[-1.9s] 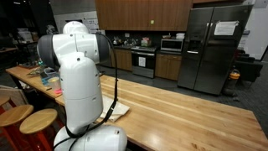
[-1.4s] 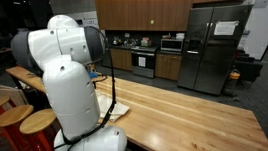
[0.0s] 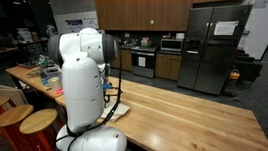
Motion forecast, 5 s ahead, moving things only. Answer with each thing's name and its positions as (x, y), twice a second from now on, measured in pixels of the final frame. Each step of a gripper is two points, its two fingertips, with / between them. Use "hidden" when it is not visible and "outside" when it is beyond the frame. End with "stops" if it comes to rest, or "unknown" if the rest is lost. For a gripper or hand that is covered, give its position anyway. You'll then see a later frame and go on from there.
cream cloth: (107, 105) (107, 105) (107, 105) (108, 103) (109, 101) (109, 101) (109, 101) (109, 101) (109, 101) (109, 100) (108, 97)
gripper: (105, 108)/(93, 107) (107, 104)/(96, 105) (108, 102)/(97, 103) (108, 100)/(98, 101) (109, 95)/(99, 97) (108, 90)/(99, 93) (102, 91)/(92, 93) (101, 96)/(90, 98) (108, 103)/(97, 104) (112, 108)/(101, 108) (113, 103)/(103, 104)

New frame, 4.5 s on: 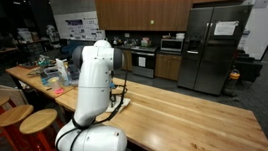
cream cloth: (109, 101) (108, 98) (108, 95) (108, 92) stops
gripper: (112, 108)/(101, 108) (113, 103)/(103, 104) (114, 96)/(105, 98) (115, 91)/(106, 94) (118, 95)/(109, 97) (119, 101)/(110, 100) (118, 99)/(109, 97) (118, 98)/(108, 96) (115, 93)/(105, 92) (116, 93)/(107, 91) (123, 94)/(114, 91)

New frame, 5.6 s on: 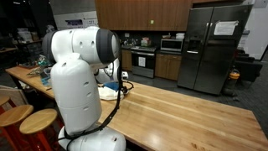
cream cloth: (108, 92) (108, 92) (108, 92) (107, 91) (105, 90) (104, 90) (104, 90) (104, 90) (104, 90) (105, 89) (107, 84)
gripper: (125, 95)/(117, 92) (127, 97)/(120, 94) (126, 98)/(121, 94) (123, 96)/(121, 95) (123, 90)/(122, 89) (120, 88)/(119, 87) (120, 88)/(119, 87) (120, 88)/(119, 87) (120, 88)/(119, 87) (120, 86)/(119, 85) (117, 73)/(116, 73)

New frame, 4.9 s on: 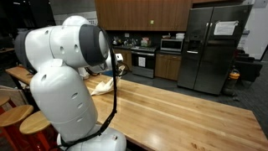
cream cloth: (107, 85) (104, 82) (99, 85) (95, 87) (90, 89) (87, 92) (89, 92) (95, 92) (107, 91) (119, 90) (122, 90)
gripper: (118, 75)/(117, 74) (106, 69)/(105, 69) (104, 80)/(103, 80) (105, 84)/(103, 84) (101, 87)/(99, 87) (97, 91)/(96, 91) (100, 93)/(94, 93) (105, 92)/(96, 92) (116, 91)/(108, 90) (129, 92)/(121, 90) (130, 85)/(121, 83)

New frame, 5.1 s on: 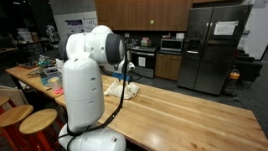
cream cloth: (123, 90) (123, 90) (123, 90) (123, 90) (123, 90) (123, 90) (121, 90) (118, 88) (118, 84) (123, 84) (134, 89)
gripper: (129, 84)/(120, 81) (120, 80)/(111, 78) (114, 83)/(106, 81) (112, 86)/(104, 84) (114, 87)/(107, 87) (115, 88)/(110, 89) (112, 89)/(111, 89) (107, 83)/(107, 83) (110, 76)/(110, 76) (117, 75)/(116, 74) (126, 81)/(125, 80)

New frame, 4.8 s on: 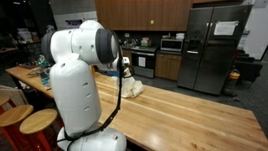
cream cloth: (129, 87) (140, 94) (144, 97) (130, 93) (118, 93) (108, 92) (102, 89) (101, 87) (104, 86) (107, 86) (109, 89)
gripper: (122, 78)/(121, 77) (131, 85)/(130, 85) (133, 88)/(132, 88) (119, 86)/(119, 86) (107, 87)/(106, 87) (97, 88)/(96, 88) (90, 84)/(89, 84) (91, 75)/(90, 75) (100, 70)/(99, 70) (114, 78)/(113, 77) (120, 85)/(119, 85)

